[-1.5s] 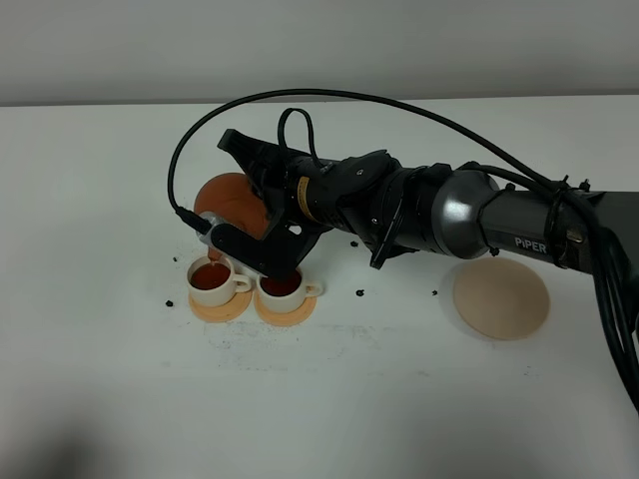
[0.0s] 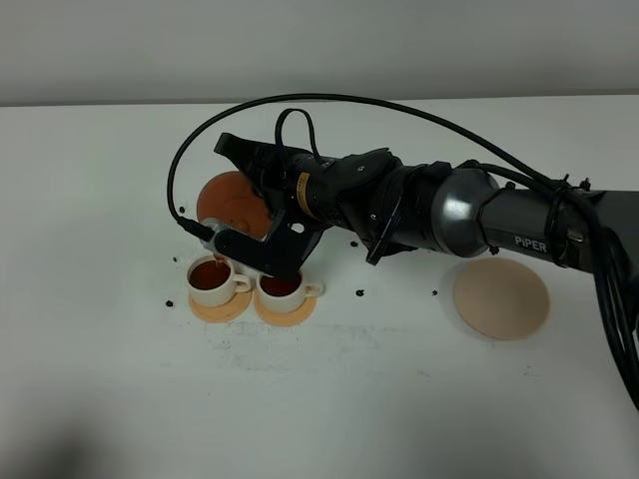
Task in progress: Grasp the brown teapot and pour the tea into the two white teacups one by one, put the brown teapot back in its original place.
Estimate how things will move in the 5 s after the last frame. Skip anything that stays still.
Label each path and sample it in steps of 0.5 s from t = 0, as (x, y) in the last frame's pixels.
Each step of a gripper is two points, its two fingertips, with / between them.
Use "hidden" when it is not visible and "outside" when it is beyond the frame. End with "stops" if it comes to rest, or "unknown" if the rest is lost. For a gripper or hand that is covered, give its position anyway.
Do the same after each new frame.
brown clay teapot: (235, 207) (235, 206) (230, 209) (224, 211) (200, 210) (186, 254) (203, 318) (231, 320) (292, 287) (359, 267) (436, 272)
black robot gripper: (266, 189)/(255, 179) (266, 188)/(255, 178) (262, 191)/(251, 181) (259, 194)/(249, 183) (248, 210)/(243, 195) (239, 271)/(241, 254) (246, 339)/(254, 324) (270, 345)/(278, 332) (325, 320)/(335, 309) (386, 307)/(397, 298) (456, 313)/(468, 307)

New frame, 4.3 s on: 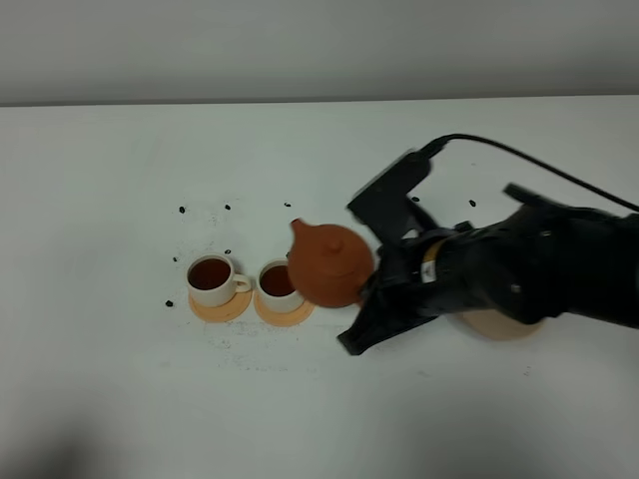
brown clay teapot: (332, 265) (408, 270) (485, 275) (504, 280) stops
black robot gripper: (360, 304)/(371, 294) (430, 311)/(443, 304) (500, 318)/(514, 313) (515, 322)/(530, 319) (510, 311)/(532, 301) (542, 307)/(567, 290) (605, 323)/(622, 301) outside outside outside outside

